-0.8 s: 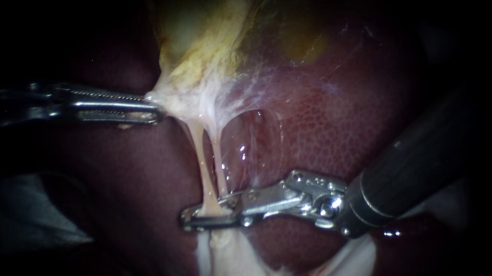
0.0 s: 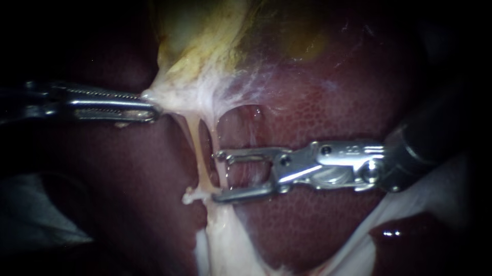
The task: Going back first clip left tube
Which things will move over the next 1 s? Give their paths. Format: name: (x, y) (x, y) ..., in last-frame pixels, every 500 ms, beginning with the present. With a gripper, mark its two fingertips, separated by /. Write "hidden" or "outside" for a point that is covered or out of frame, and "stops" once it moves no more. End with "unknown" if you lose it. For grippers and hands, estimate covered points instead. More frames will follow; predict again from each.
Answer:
white surgical clip: (204, 196) (204, 195) (218, 205)
yellowish gallbladder with two tubes: (204, 58) (204, 58) (216, 65)
left gripper: (153, 98)/(157, 114) (153, 98)/(157, 114) (190, 116)/(192, 129)
right gripper: (216, 156)/(214, 198) (298, 136)/(298, 185) (304, 137)/(304, 187)

